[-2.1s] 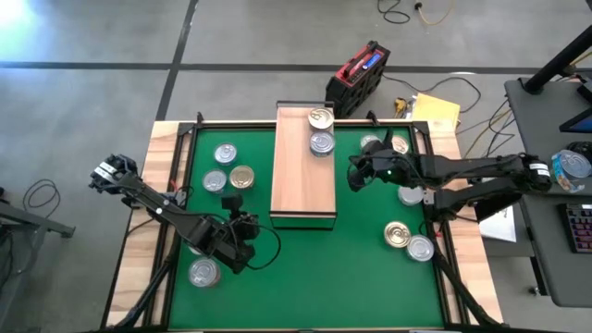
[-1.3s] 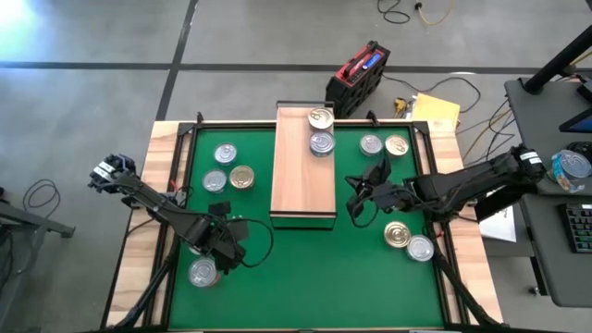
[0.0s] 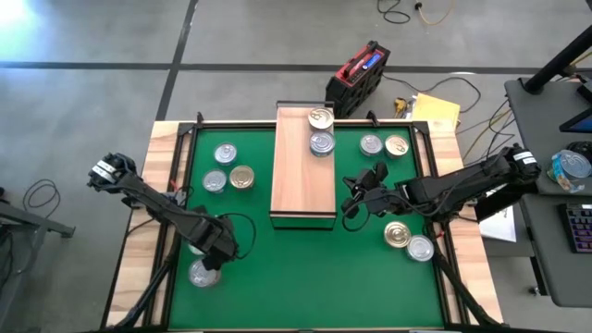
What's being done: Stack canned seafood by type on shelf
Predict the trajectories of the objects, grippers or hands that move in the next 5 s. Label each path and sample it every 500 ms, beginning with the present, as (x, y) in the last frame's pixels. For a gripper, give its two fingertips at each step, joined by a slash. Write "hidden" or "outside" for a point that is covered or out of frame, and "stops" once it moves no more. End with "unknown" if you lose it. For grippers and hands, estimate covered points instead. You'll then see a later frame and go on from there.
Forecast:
silver seafood can: (201, 244) (201, 244) (201, 244) (209, 246) (216, 250) (217, 250) (218, 250) (223, 253) (225, 254) (234, 256) (246, 258)
robot's left gripper: (207, 239)/(207, 239) (211, 242)/(211, 242) (209, 240)/(209, 240) (221, 247)/(221, 247) (232, 254)/(232, 254) (232, 249)/(232, 249) (236, 252)/(236, 252) (241, 257)/(241, 257) (227, 250)/(227, 250) (242, 260)/(242, 260) (257, 259)/(257, 259)

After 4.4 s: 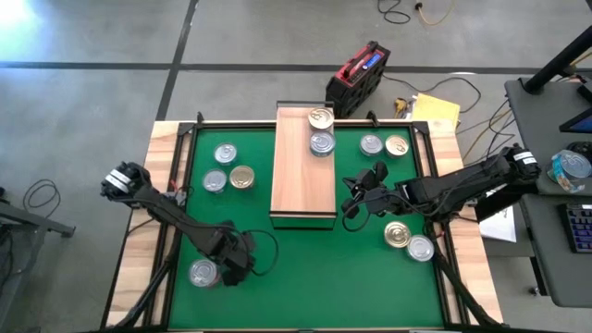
silver seafood can: (231, 255) (244, 258) (256, 260) (259, 262) (268, 265) (271, 265) (272, 265) (272, 265) (272, 265) (272, 265) (258, 259)
robot's left gripper: (236, 256)/(236, 256) (255, 263)/(255, 263) (257, 255)/(257, 255) (244, 261)/(244, 261) (252, 265)/(252, 265) stops
robot's right gripper: (342, 179)/(343, 179) (341, 186)/(342, 185) (343, 209)/(343, 209) (327, 246)/(327, 246) (320, 268)/(320, 268) (324, 274)/(324, 274) (309, 274)/(309, 274) (292, 274)/(297, 270) (284, 273)/(295, 266) (279, 270)/(291, 263) (276, 269)/(287, 261)

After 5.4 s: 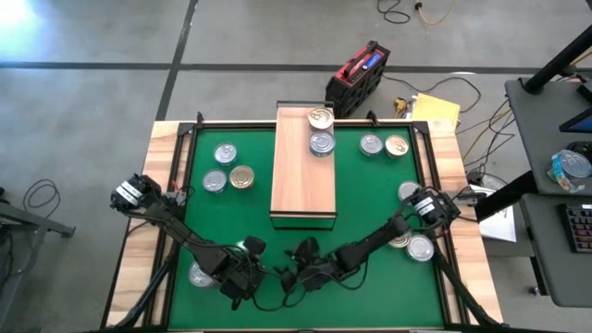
robot's left gripper: (256, 267)/(256, 267) (252, 272)/(252, 272) (234, 247)/(234, 247) (234, 240)/(234, 240) (239, 243)/(239, 243) (233, 238)/(233, 238) (236, 243)/(236, 243) (241, 250)/(241, 250) (244, 251)/(244, 251) (234, 251)/(234, 251) (223, 244)/(223, 244)
robot's right gripper: (273, 267)/(283, 252) (272, 269)/(279, 251) (269, 272)/(274, 252) (262, 269)/(264, 248) (258, 262)/(258, 240) (253, 261)/(252, 239) (249, 265)/(247, 243) (248, 264)/(245, 244) (249, 262)/(245, 242) (246, 266)/(241, 246) (247, 265)/(243, 250)

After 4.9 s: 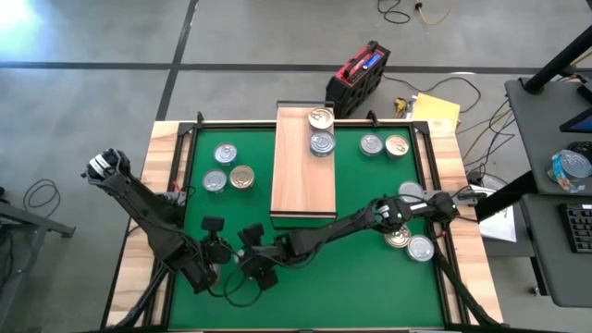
silver seafood can: (247, 258) (248, 260) (244, 267) (255, 268) (280, 228) (305, 192) (323, 180) (327, 178) stops
robot's left gripper: (226, 247)/(226, 247) (219, 240)/(219, 240) (222, 235)/(222, 235) (220, 233)/(220, 233) (225, 227)/(225, 227) (232, 219)/(232, 219) (233, 203)/(233, 203) (234, 203)/(234, 203) (240, 210)/(240, 210) stops
robot's right gripper: (247, 266)/(242, 249) (247, 264)/(245, 255) (245, 272)/(243, 264) (256, 273)/(255, 263) (283, 230)/(282, 220) (309, 187)/(310, 180) (327, 178)/(329, 176) (329, 169)/(330, 168) stops

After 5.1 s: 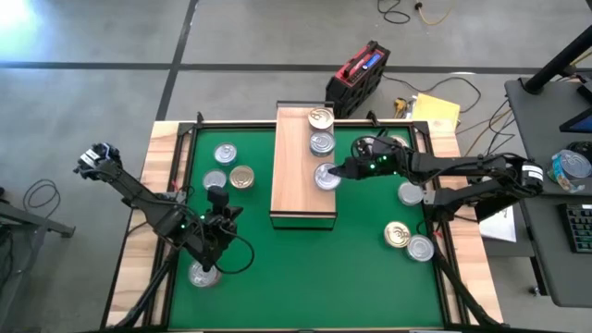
robot's right gripper: (328, 170)/(331, 171) (328, 168)/(332, 169) (324, 169)/(330, 169) (326, 169)/(334, 167) (316, 173)/(325, 168) (320, 171)/(331, 162) (322, 185)/(324, 183) (321, 184)/(321, 184) (323, 178)/(324, 178) (324, 174)/(324, 174) (323, 173)/(323, 173)

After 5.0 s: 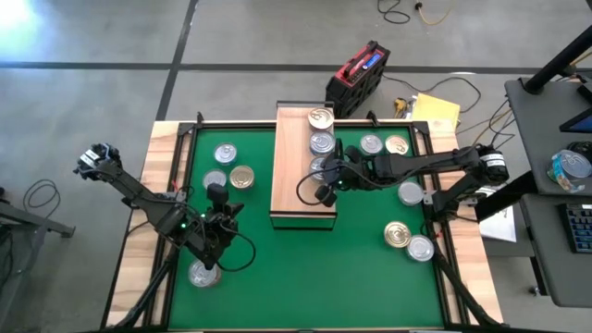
robot's left gripper: (243, 204)/(243, 204) (243, 204)/(243, 204) (243, 204)/(243, 204) (244, 204)/(244, 204) (247, 211)/(247, 211) (247, 213)/(247, 213) (242, 236)/(242, 236) (230, 259)/(230, 259) (234, 270)/(234, 270) (234, 280)/(234, 280) (211, 274)/(211, 274)
robot's right gripper: (323, 173)/(323, 173) (322, 172)/(322, 172) (323, 170)/(323, 170) (325, 174)/(325, 174) (329, 190)/(329, 190) (333, 198)/(333, 198) (329, 213)/(329, 213) (329, 213)/(329, 213) (329, 213)/(329, 213) (333, 221)/(333, 221) (334, 222)/(334, 222)

